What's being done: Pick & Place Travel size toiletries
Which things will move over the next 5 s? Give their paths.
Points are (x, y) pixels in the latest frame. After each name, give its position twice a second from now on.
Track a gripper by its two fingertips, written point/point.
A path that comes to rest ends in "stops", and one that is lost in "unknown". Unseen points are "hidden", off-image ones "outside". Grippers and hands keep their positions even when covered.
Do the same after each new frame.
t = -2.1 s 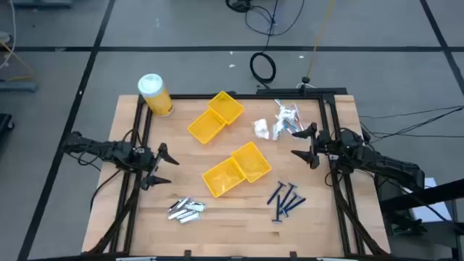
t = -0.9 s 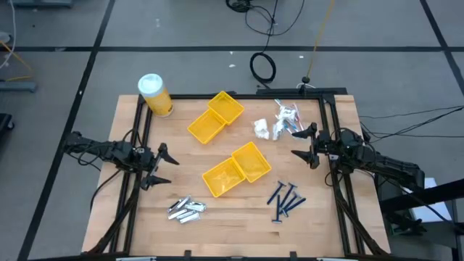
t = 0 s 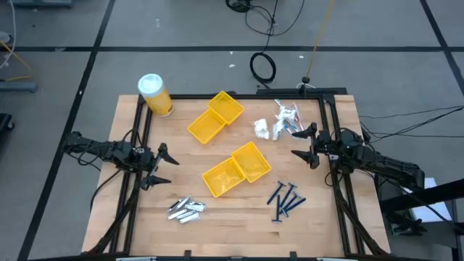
robot's right gripper: (291, 152)/(290, 137) (291, 152)/(290, 137) (291, 152)/(290, 137) (291, 150)/(291, 135) (293, 147)/(292, 134) (295, 136)/(294, 127) (293, 124)/(305, 119) (298, 128)/(308, 125) (296, 130)/(307, 128) (290, 131)/(299, 129) (294, 129)/(303, 127)

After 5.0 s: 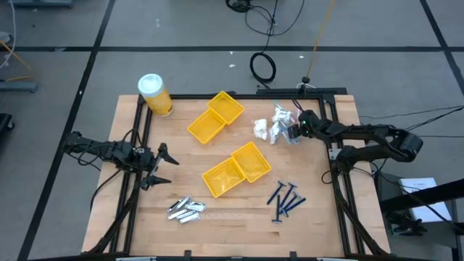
pink wrapped toothbrush: (298, 121) (297, 121) (300, 121) (297, 112) (288, 112) (276, 127) (265, 143) (254, 156) (250, 157) (247, 158) (247, 160)
robot's right gripper: (294, 129)/(303, 127) (298, 130)/(302, 130) (301, 129)/(302, 129) (298, 123)/(299, 123) (292, 124)/(293, 123) (285, 129)/(285, 128) (272, 152)/(272, 151) (261, 165)/(261, 164) (256, 164)/(256, 163) (253, 164)/(256, 158) (259, 151)/(262, 143)

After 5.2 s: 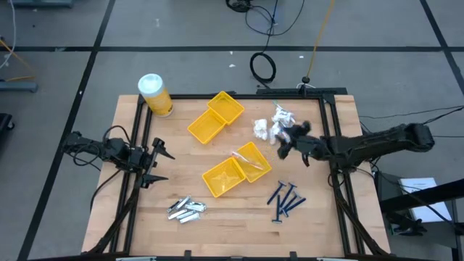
green wrapped toothbrush: (285, 112) (285, 112) (285, 112) (284, 113) (290, 116) (299, 118) (301, 118) (301, 118) (301, 118) (295, 119) (281, 122)
robot's right gripper: (276, 135)/(282, 129) (290, 120)/(298, 118) (287, 123)/(293, 119) (287, 125)/(292, 122) (294, 125)/(294, 125) (290, 123)/(290, 123) (297, 119)/(298, 119) (300, 121)/(308, 118) (298, 124)/(305, 122) (301, 125)/(301, 125) (298, 116)/(298, 116)

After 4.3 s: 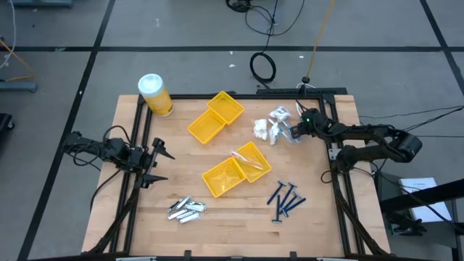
green wrapped toothbrush: (301, 118) (287, 121) (273, 124) (252, 146) (248, 156) (251, 159) stops
robot's right gripper: (299, 125)/(303, 124) (301, 123)/(301, 122) (279, 129)/(279, 128) (259, 154)/(259, 153) (255, 163)/(256, 161) (256, 167)/(258, 158) (284, 174)/(287, 167) (288, 147)/(292, 142) (283, 140)/(286, 135) (287, 145)/(291, 141) (292, 143)/(293, 142)

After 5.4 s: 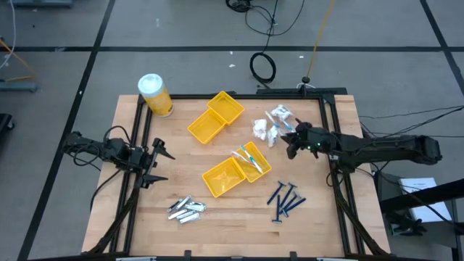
blue wrapped toothbrush: (276, 124) (255, 147) (247, 157) stops
blue wrapped toothbrush: (291, 128) (291, 128) (291, 128) (291, 128) (291, 128) (291, 128) (289, 129) (275, 120) (254, 146) (248, 154) (248, 157)
robot's right gripper: (281, 137)/(282, 136) (263, 159)/(263, 158) (254, 169)/(256, 163) (260, 154)/(264, 145) (289, 132)/(296, 127) (293, 139)/(299, 135) (293, 139)/(295, 138) (280, 134)/(280, 133) (265, 158)/(266, 156) (256, 162)/(258, 159) (254, 171)/(258, 163)

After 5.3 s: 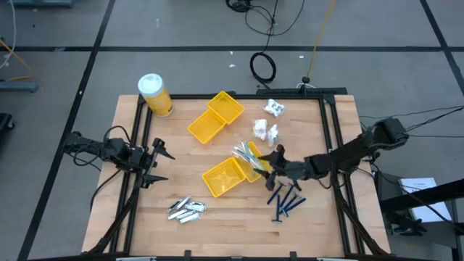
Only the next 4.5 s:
narrow white toiletry packet: (273, 135) (273, 135) (273, 135) (273, 135) (268, 140) (264, 144) (261, 149) (260, 154) (258, 153) (252, 131)
robot's left gripper: (176, 160)/(168, 179) (176, 160)/(168, 179) (176, 160)/(168, 179) (176, 160)/(168, 179) (176, 160)/(168, 179) (176, 160)/(168, 179) (176, 160)/(168, 179) (176, 161)/(168, 179) (174, 127)/(178, 139) (170, 120)/(179, 129)
robot's right gripper: (254, 168)/(257, 158) (265, 139)/(271, 132) (270, 140)/(276, 134) (268, 140)/(272, 135) (266, 135)/(267, 135) (266, 132)/(266, 132) (267, 161)/(267, 161) (267, 163)/(267, 163) (262, 154)/(262, 154) (253, 130)/(253, 130)

